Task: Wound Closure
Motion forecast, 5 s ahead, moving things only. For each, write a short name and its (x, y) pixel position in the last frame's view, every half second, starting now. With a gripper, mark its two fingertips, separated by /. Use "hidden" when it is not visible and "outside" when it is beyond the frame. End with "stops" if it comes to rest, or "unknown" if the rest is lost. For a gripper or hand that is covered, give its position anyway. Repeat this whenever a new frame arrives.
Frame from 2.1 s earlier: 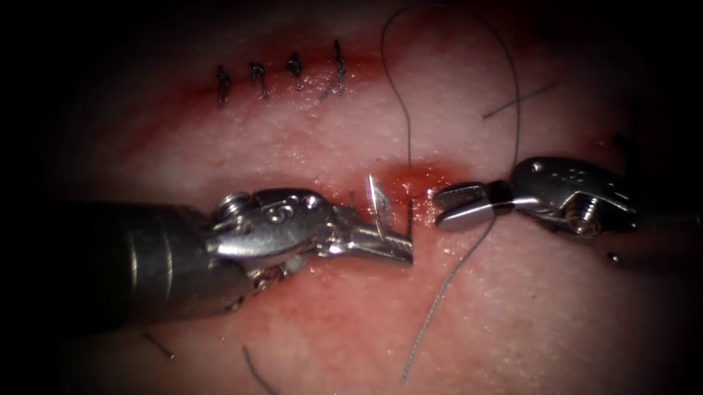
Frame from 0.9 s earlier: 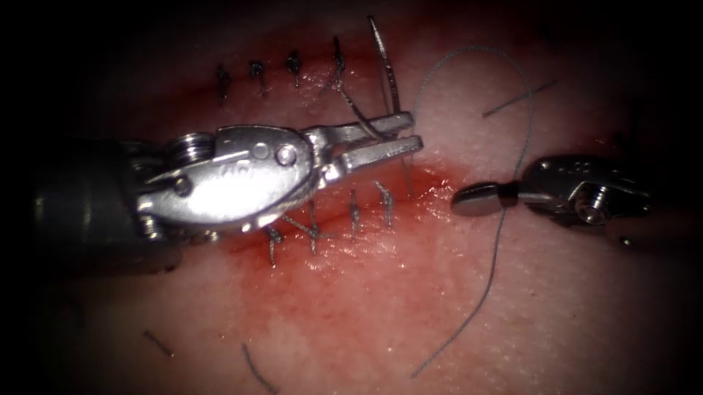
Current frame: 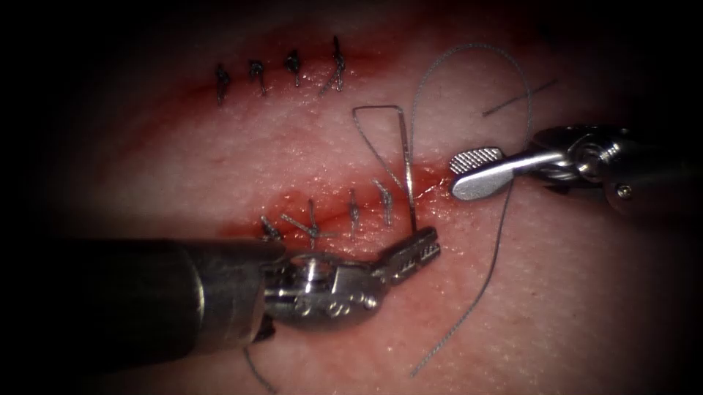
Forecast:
curved suture needle: (411, 184) (417, 185) (420, 186) (413, 188) (447, 176) (454, 191) (456, 197) (454, 187) (453, 181) (433, 162) (419, 160)
gray suture thread: (458, 171) (458, 171) (458, 171) (456, 171) (459, 169) (458, 171) (459, 174) (463, 180) (462, 184) (456, 184) (451, 184)
left gripper: (433, 232)/(439, 250) (439, 235)/(445, 255) (442, 237)/(448, 257) (437, 238)/(443, 258) (362, 167)/(429, 289) (389, 187)/(392, 202) (408, 203)/(409, 212) (413, 200)/(413, 208) (408, 203)/(405, 210) (400, 208)/(397, 215) (400, 208)/(395, 217)
right gripper: (450, 165)/(453, 191) (424, 165)/(425, 189) (408, 170)/(405, 193) (383, 182)/(382, 192) (415, 157)/(415, 163) (413, 134)/(413, 148) (417, 133)/(418, 153) (421, 117)/(421, 138) (419, 112)/(419, 132) (402, 98)/(400, 119) (387, 100)/(386, 120)

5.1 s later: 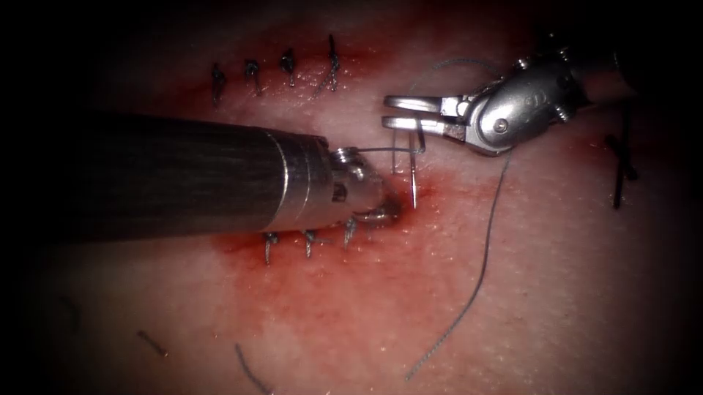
curved suture needle: (416, 160) (414, 169) (411, 179) (419, 174) (421, 166) (421, 165) (420, 170) (418, 173) (409, 176) (399, 174) (395, 175)
left gripper: (400, 208)/(395, 217) (397, 208)/(392, 217) (394, 207)/(389, 216) (370, 213)/(366, 226) (386, 213)/(388, 225) (404, 222)/(408, 234) (413, 248)/(416, 259) (418, 262)/(422, 272) (423, 264)/(425, 274) (425, 265)/(427, 276) (423, 270)/(425, 281)
right gripper: (384, 101)/(383, 122) (381, 117)/(380, 138) (378, 133)/(376, 154) (385, 137)/(383, 158) (387, 127)/(384, 148) (387, 123)/(385, 144) (387, 127)/(386, 147) (382, 128)/(382, 148) (371, 125)/(372, 143) (361, 126)/(362, 141) (359, 140)/(357, 151)

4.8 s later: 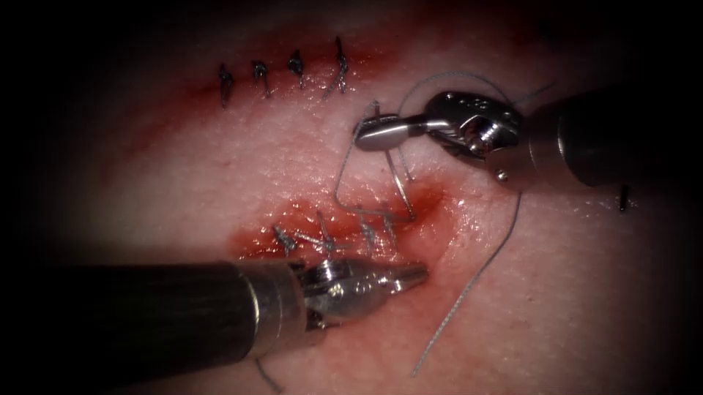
curved suture needle: (393, 168) (398, 187) (429, 250) (411, 209) (407, 200) (412, 211) (418, 236) (418, 283) (379, 334) (371, 366) (329, 350)
gray suture thread: (445, 193) (448, 196) (455, 219) (455, 205) (459, 202) (465, 207) (475, 213) (485, 210) (488, 207) (475, 214) (460, 222)
left gripper: (424, 267)/(426, 278) (421, 275)/(423, 286) (386, 284)/(388, 296) (395, 244)/(416, 313) (410, 228)/(433, 298) (430, 228)/(443, 263) (448, 246)/(453, 262) (454, 301)/(455, 321) (420, 345)/(420, 371) outside (379, 392)/(383, 394)
right gripper: (358, 131)/(356, 143) (359, 155)/(359, 165) (382, 226)/(383, 236) (407, 166)/(415, 194) (423, 144)/(434, 182) (432, 147)/(444, 191) (433, 164)/(449, 216) (430, 176)/(450, 229) (414, 207)/(438, 261) (402, 217)/(412, 253) (415, 238)/(417, 254)

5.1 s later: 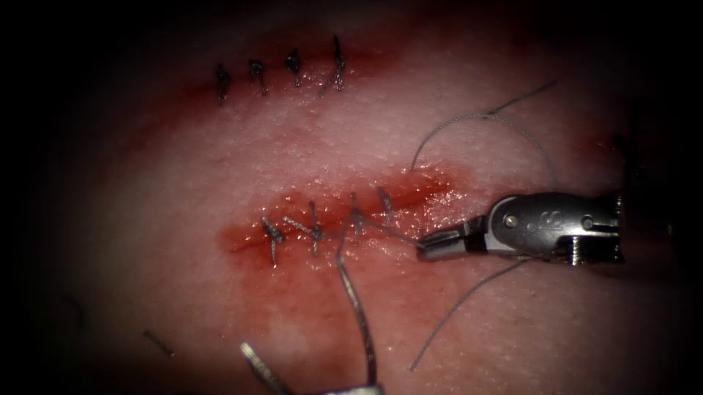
curved suture needle: (321, 347) (247, 276) (198, 239) (201, 240) (215, 237) (229, 235) (235, 236) stops
gray suture thread: (457, 224) (386, 262) (347, 228) (347, 225) (347, 214) (337, 246) (301, 241) (294, 239) (287, 228) (286, 239) (286, 248)
left gripper: (379, 392)/(383, 394) (295, 288)/(305, 310) (246, 252)/(257, 278) (249, 253)/(263, 278) (265, 255)/(276, 280) (272, 254)/(284, 278) (278, 258)/(289, 282) (280, 261)/(291, 285) stops
right gripper: (417, 242)/(418, 255) (370, 334)/(371, 348) (416, 242)/(423, 317) (426, 195)/(423, 261) (400, 219)/(400, 228) (384, 292)/(384, 303) (339, 353)/(339, 366) (402, 238)/(416, 307) (395, 240)/(397, 252) (402, 270)/(404, 281) (403, 267)/(401, 283)

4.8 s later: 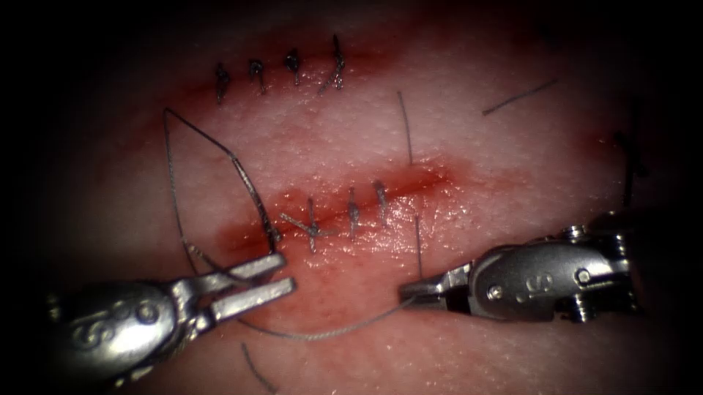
curved suture needle: (239, 238) (241, 237) (243, 237) (245, 236) (247, 237) (276, 249) (310, 274) (310, 281) stops
gray suture thread: (286, 247) (287, 249) (288, 252) (289, 255) (289, 255) (297, 251) (304, 250) (292, 236) (286, 228) stops
left gripper: (283, 260)/(294, 285) (285, 260)/(296, 286) (286, 261)/(297, 286) (288, 261)/(299, 286) (293, 262)/(304, 287) (316, 282)/(327, 309) (347, 318)/(357, 346) (282, 189)/(296, 213) (222, 111)/(241, 133) (197, 119)/(215, 162) (211, 130)/(218, 181)
right gripper: (400, 291)/(401, 302) (407, 232)/(401, 254) (414, 174)/(400, 206) (421, 115)/(400, 158) (399, 135)/(393, 153) (403, 133)/(401, 144) (404, 126)/(400, 137) (409, 98)/(396, 140) (417, 90)/(400, 148) (422, 94)/(405, 151) (422, 94)/(405, 152)

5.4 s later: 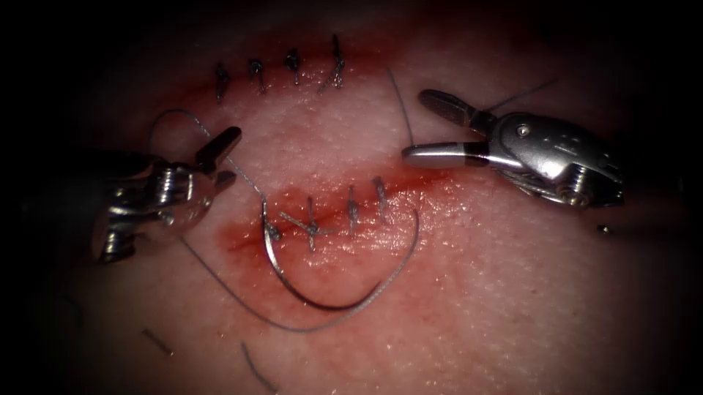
curved suture needle: (308, 281) (309, 259) (251, 273) (192, 287) (197, 364) (157, 317) (78, 225) (54, 184) (94, 242) (166, 296) (242, 343)
gray suture thread: (286, 228) (290, 242) (305, 250) (321, 258) (324, 282) (313, 286) (311, 273) (316, 265) (332, 263) (375, 239) (423, 209)
left gripper: (238, 132)/(233, 177) (259, 174)/(259, 185) (268, 189)/(269, 204) (278, 204)/(280, 224) (307, 265)/(307, 289) (290, 233)/(288, 261) (239, 147)/(238, 174) (206, 92)/(209, 115) (207, 149)/(209, 168) (253, 205)/(256, 223) (309, 254)/(312, 271)
right gripper: (420, 95)/(403, 154) (418, 98)/(400, 153) (392, 128)/(382, 163) (367, 159)/(365, 173) (248, 196)/(246, 210) (167, 257)/(168, 271) (132, 319)/(136, 335) (112, 348)/(119, 365) (135, 280)/(138, 300) (212, 208)/(213, 250) (300, 142)/(299, 209)

